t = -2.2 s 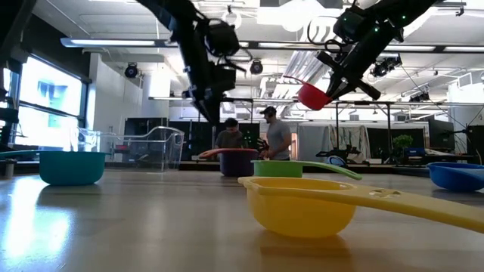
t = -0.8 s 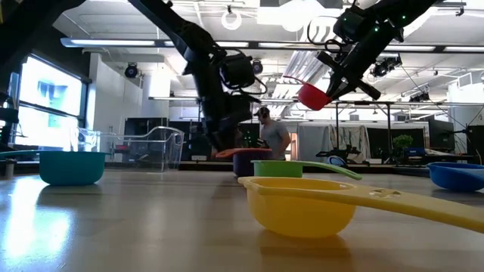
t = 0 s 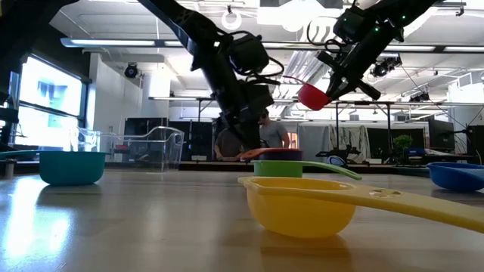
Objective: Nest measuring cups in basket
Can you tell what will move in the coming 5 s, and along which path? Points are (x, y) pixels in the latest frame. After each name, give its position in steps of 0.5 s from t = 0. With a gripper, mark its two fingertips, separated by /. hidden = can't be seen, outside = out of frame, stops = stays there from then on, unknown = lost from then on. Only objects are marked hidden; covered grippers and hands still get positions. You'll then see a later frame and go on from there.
red measuring cup: (312, 95) (305, 90) (288, 71) (283, 66) (279, 64) (279, 83) (281, 114) (282, 137) (281, 139) (280, 150) (281, 155)
robot's left gripper: (255, 150)/(259, 150) (252, 139)/(255, 139) (232, 86)/(234, 84) (214, 45)/(217, 40) (207, 40)/(211, 35) (201, 35)/(205, 29) (202, 34)/(205, 28) (202, 34)/(205, 28) (202, 34)/(205, 29) (202, 34)/(206, 29) (196, 34)/(200, 28)
robot's right gripper: (323, 103)/(323, 103) (316, 100)/(316, 100) (297, 82)/(297, 82) (281, 61)/(281, 61) (284, 70)/(284, 70) (278, 96)/(278, 96) (283, 132)/(283, 132) (283, 135)/(283, 135) (283, 135)/(283, 135) (284, 135)/(283, 135) (298, 129)/(299, 129)

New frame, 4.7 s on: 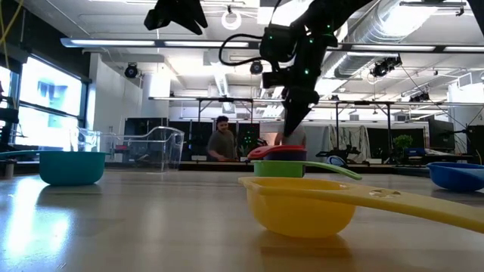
teal measuring cup: (65, 166) (65, 166) (65, 166) (65, 166) (65, 166) (65, 166) (65, 166) (66, 166) (77, 166) (178, 110) (236, 75)
robot's left gripper: (202, 34)/(206, 29) (191, 34)/(195, 29) (146, 43)/(148, 40) (110, 70)/(111, 68) (74, 111)/(76, 112) (86, 130)/(84, 129) (85, 143)/(81, 143) (89, 154)/(86, 154) (93, 158)/(93, 158) (182, 108)/(182, 108) (235, 66)/(235, 66)
robot's right gripper: (286, 136)/(286, 135) (301, 118)/(302, 119) (302, 76)/(304, 79) (303, 60)/(306, 64) (305, 50)/(309, 55) (306, 48)/(310, 53) (304, 47)/(309, 52) (303, 47)/(308, 51) (303, 48)/(307, 52) (299, 54)/(304, 57) (290, 66)/(294, 68)

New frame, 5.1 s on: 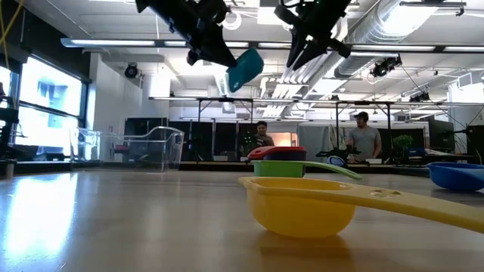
teal measuring cup: (244, 70) (239, 76) (233, 82) (225, 87) (217, 92) (220, 87) (230, 76) (240, 65) (248, 67) (256, 70) (269, 71)
robot's left gripper: (236, 66)/(236, 66) (235, 67)/(235, 67) (222, 81)/(222, 81) (204, 94)/(204, 94) (207, 91)/(207, 91) (209, 88)/(209, 88) (216, 81)/(216, 81) (229, 68)/(229, 68) (230, 68)/(231, 67) (234, 65)/(236, 59) (230, 71)/(233, 65)
robot's right gripper: (288, 67)/(293, 69) (290, 76)/(294, 79) (272, 58)/(274, 62) (261, 41)/(264, 46) (236, 32)/(240, 39) (233, 28)/(238, 36) (227, 40)/(239, 54) (227, 49)/(239, 64) (233, 60)/(234, 61) (243, 69)/(243, 69) (273, 72)/(273, 72)

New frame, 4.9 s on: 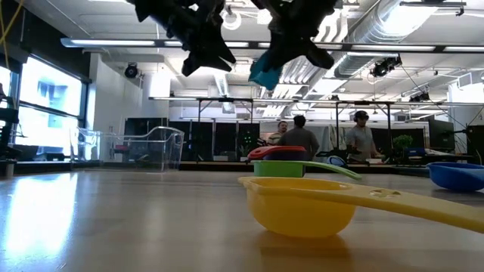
teal measuring cup: (265, 71) (283, 70) (290, 84) (293, 87) (295, 92) (292, 105) (289, 118) (286, 129) (284, 133) (282, 136) (281, 138)
robot's left gripper: (231, 70)/(234, 63) (227, 75)/(230, 69) (224, 78)/(227, 73) (223, 79)/(226, 74) (222, 79)/(225, 75) (219, 82)/(221, 79) stops
robot's right gripper: (266, 73)/(266, 73) (287, 74)/(287, 74) (294, 89)/(294, 89) (293, 87)/(293, 87) (286, 85)/(286, 85) (292, 83)/(292, 83) (281, 98)/(281, 98) (271, 116)/(271, 116) (268, 119)/(268, 119) (269, 126)/(269, 126) (268, 123)/(271, 132)

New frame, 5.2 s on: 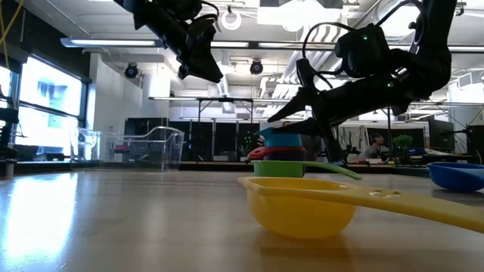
teal measuring cup: (281, 140) (281, 141) (281, 153) stops
robot's left gripper: (220, 81)/(222, 78) (220, 81)/(222, 78) (220, 81)/(223, 77) (220, 81)/(223, 77) (220, 81)/(223, 77) (220, 81)/(222, 78) (211, 89)/(212, 86) (194, 99)/(195, 96) (193, 99)/(194, 96) (191, 100)/(193, 96) (185, 101)/(188, 97)
robot's right gripper: (268, 123)/(270, 131) (267, 119)/(270, 128) (266, 108)/(268, 117) (274, 134)/(278, 144) (276, 151)/(281, 159) (265, 148)/(270, 156) (253, 104)/(258, 113) (275, 82)/(282, 89) (316, 100)/(323, 104) (323, 102)/(333, 108) (302, 128)/(312, 134)

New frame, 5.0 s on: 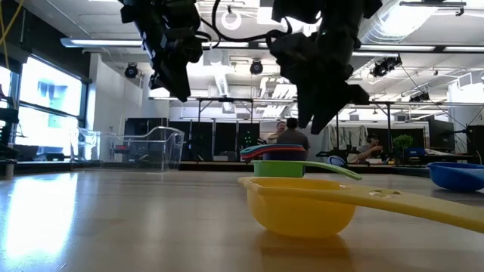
green measuring cup: (290, 172) (290, 172) (290, 172) (278, 164) (261, 141) (254, 123) (257, 117) (286, 93) (303, 80) (310, 74) (312, 75)
robot's left gripper: (185, 101)/(188, 97) (186, 101)/(189, 96) (187, 101)/(189, 96) (187, 101)/(189, 96) (187, 100)/(187, 97) (185, 101)/(184, 98) (184, 102)/(183, 98) (198, 98)/(198, 95) (214, 126)/(215, 123) (229, 143)/(232, 140) (243, 152)/(247, 149)
robot's right gripper: (302, 128)/(312, 134) (289, 154)/(300, 159) (291, 167)/(299, 169) (286, 161)/(287, 161) (272, 140)/(272, 141) (270, 117)/(270, 117) (273, 114)/(273, 114) (303, 90)/(303, 90) (317, 77)/(317, 77) (324, 71)/(324, 71) (325, 71)/(325, 71)

